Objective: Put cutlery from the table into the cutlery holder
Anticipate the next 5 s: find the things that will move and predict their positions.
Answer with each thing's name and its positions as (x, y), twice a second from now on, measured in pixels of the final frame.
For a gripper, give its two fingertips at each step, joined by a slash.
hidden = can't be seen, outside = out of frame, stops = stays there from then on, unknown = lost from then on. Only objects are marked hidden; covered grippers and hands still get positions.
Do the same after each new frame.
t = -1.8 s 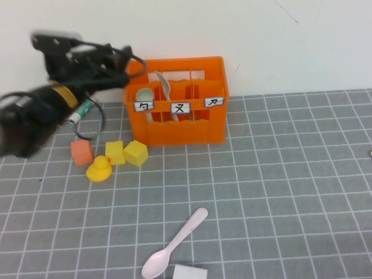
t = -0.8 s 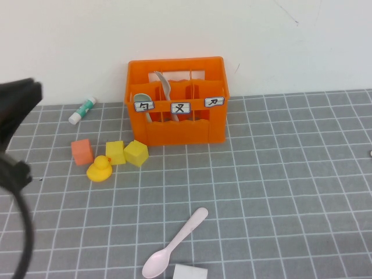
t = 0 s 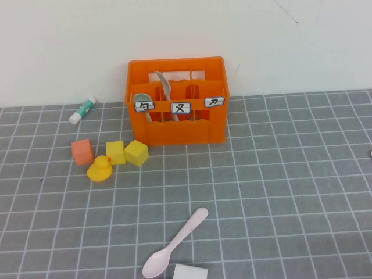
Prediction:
robot's right gripper: outside outside outside outside outside outside outside outside outside outside (252, 219)/(252, 214)

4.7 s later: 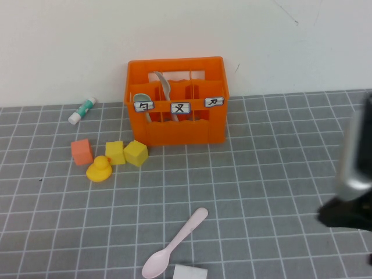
pink plastic spoon: (174, 244) (174, 244) (174, 244) (174, 244) (177, 245) (194, 246) (158, 158) (178, 73) (203, 36) (196, 42) (147, 20)
robot's right gripper: (332, 217)/(332, 217) (225, 230)/(219, 207) (193, 229)/(175, 206) (185, 252)/(167, 230) (187, 263)/(172, 242) (189, 254)/(187, 246) (148, 182)/(151, 175) (179, 78)/(187, 75) (223, 17)/(231, 17) (199, 63)/(206, 61) (147, 16)/(154, 12)

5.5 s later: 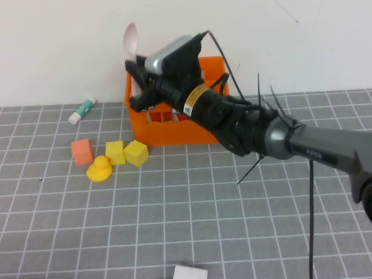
pink plastic spoon: (134, 62) (141, 93) (143, 109) stops
robot's right gripper: (132, 62)/(138, 59) (127, 73)/(141, 65) (116, 0)/outside (165, 9)/(165, 9) (297, 86)/(298, 85) outside outside outside outside outside outside

